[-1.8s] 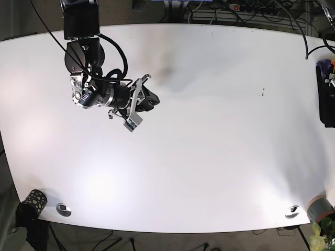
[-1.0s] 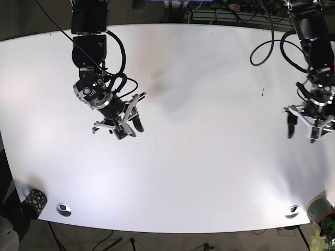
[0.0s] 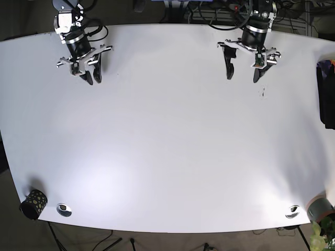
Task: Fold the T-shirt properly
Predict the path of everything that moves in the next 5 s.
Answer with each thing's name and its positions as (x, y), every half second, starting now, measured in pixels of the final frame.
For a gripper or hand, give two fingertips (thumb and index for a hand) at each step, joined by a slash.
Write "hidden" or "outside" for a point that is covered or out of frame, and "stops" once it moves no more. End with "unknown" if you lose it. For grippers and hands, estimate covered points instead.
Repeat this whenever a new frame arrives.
olive green T-shirt: hidden hidden hidden hidden (163, 187) (159, 152) (155, 123) (147, 120) (151, 124) (159, 128) (159, 128)
hand on the left: outside outside outside outside (46, 197)/(36, 187) (58, 135)/(55, 127) (74, 88)/(79, 80) (107, 99)/(122, 84) (143, 109)/(163, 91) (117, 115)/(134, 101) (77, 117)/(92, 98)
hand on the right: outside outside outside outside outside outside (81, 184)/(90, 185) (122, 180)/(138, 182) (158, 172)/(175, 184) (119, 165)/(136, 175) (15, 137)/(32, 142)
robot's left gripper: (256, 80)/(232, 76) (252, 33)/(229, 30) outside outside outside outside (232, 4)/(215, 3) (232, 14)/(215, 12) (231, 13)/(214, 11) (231, 9)/(215, 7) (238, 1)/outside
robot's right gripper: (98, 82)/(91, 84) (104, 35)/(98, 36) outside outside outside (124, 6)/(119, 7) (121, 12)/(116, 12) (126, 17)/(121, 17) (125, 19)/(120, 20) (126, 11)/(120, 12) outside

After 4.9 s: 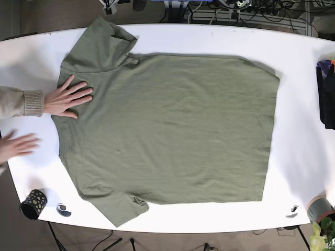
stack of folded dark clothes: (328, 95) (328, 95) (328, 95) (328, 95) (328, 95) (328, 95) (328, 95) (328, 95) (329, 99) (332, 115) hidden
hand on the right: (15, 131)/(35, 135) (15, 159)/(20, 172) outside outside outside outside outside (290, 184)/(298, 181) (326, 105)/(334, 100) outside outside
robot's left gripper: (236, 2)/(219, 0) outside outside (263, 12)/(240, 10) (267, 45)/(245, 46) (272, 69)/(251, 69) (266, 71)/(245, 70) (265, 71)/(244, 71) (266, 71)/(246, 70) (267, 72)/(246, 71) (282, 70)/(263, 73)
robot's right gripper: (128, 1)/(123, 1) outside outside outside (97, 34)/(90, 35) (94, 58)/(81, 59) (69, 70)/(60, 66) (71, 55)/(64, 50) (78, 45)/(71, 40) (95, 45)/(87, 40) (91, 43)/(91, 43)

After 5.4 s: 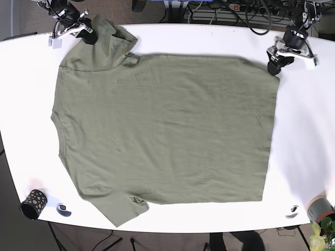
olive green T-shirt: (159, 128) (159, 128) (159, 128) (162, 126) (166, 121) (170, 116) (173, 118) (174, 130) (176, 136) (177, 139) (176, 139)
robot's left gripper: (288, 63)/(274, 71) (276, 70)/(263, 76) (266, 73)/(266, 73) (267, 70)/(267, 70) (277, 59)/(277, 59) (276, 49)/(275, 49) (273, 79)/(273, 79) (275, 104)/(275, 104) (280, 111)/(280, 111) (285, 122)/(284, 122) (301, 131)/(285, 138)
robot's right gripper: (92, 43)/(92, 43) (91, 46)/(91, 46) (91, 48)/(91, 48) (91, 48)/(91, 48) (94, 39)/(94, 38) (98, 36)/(98, 36) (94, 69)/(94, 69) (87, 103)/(87, 103) (93, 130)/(93, 130) (92, 133)/(92, 133) (89, 140)/(76, 134)

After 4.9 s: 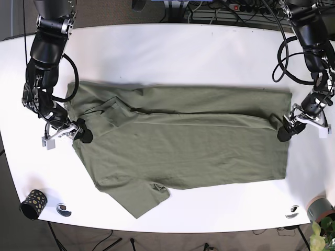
olive green T-shirt: (176, 139) (176, 139) (176, 139) (176, 139) (176, 139) (179, 120) (180, 97) (180, 93) stops
robot's left gripper: (298, 131)/(284, 139) (297, 125)/(275, 121) (290, 109)/(268, 104) (291, 105)/(269, 101) (280, 104)/(279, 104) (286, 83)/(285, 83) (294, 62)/(293, 62) (305, 70)/(285, 61) (300, 101)/(279, 93) (299, 127)/(277, 121) (302, 136)/(280, 133)
robot's right gripper: (89, 140)/(78, 134) (84, 118)/(66, 117) (79, 101)/(61, 100) (85, 102)/(70, 101) (81, 100)/(80, 100) (83, 80)/(82, 81) (81, 50)/(79, 50) (90, 52)/(70, 53) (87, 80)/(66, 81) (83, 120)/(63, 120) (99, 143)/(82, 145)

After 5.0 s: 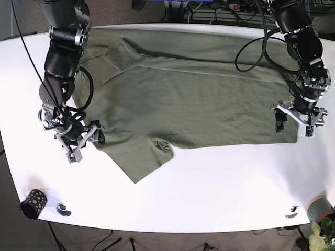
robot's left gripper: (302, 136)/(280, 133) (301, 132)/(279, 130) (306, 136)/(286, 136) (306, 134)/(287, 136) (301, 134)/(284, 134) (291, 134)/(290, 134) (286, 142)/(286, 142) (292, 135)/(291, 135) (294, 128)/(293, 128) stops
robot's right gripper: (99, 143)/(82, 145) (108, 145)/(93, 146) (114, 146)/(110, 146) (116, 146)/(115, 146) (117, 142)/(116, 143) (116, 142)/(115, 142) (107, 150)/(106, 151) (96, 142)/(94, 142) (92, 129)/(89, 131) (108, 143)/(86, 147) (115, 140)/(94, 142)

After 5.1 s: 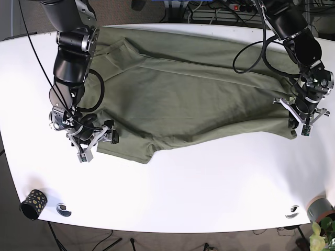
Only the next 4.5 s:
olive green T-shirt: (180, 88) (180, 88) (180, 89) (182, 90) (184, 87) (184, 82) (184, 74) (183, 69) (181, 66) (181, 63)
robot's left gripper: (293, 128)/(292, 128) (293, 128)/(292, 128) (290, 126)/(290, 126) (292, 140)/(291, 140) (293, 146)/(292, 146) (293, 135)/(293, 135) (300, 122)/(299, 122) (297, 101)/(296, 101) (298, 87)/(297, 87) (306, 87)/(301, 87)
robot's right gripper: (115, 140)/(95, 142) (114, 142)/(107, 142) (109, 147)/(108, 147) (98, 155)/(98, 155) (91, 152)/(90, 153) (90, 126)/(89, 127) (86, 97)/(85, 97) (86, 72)/(86, 73) (88, 59)/(88, 59) (87, 51)/(81, 52)

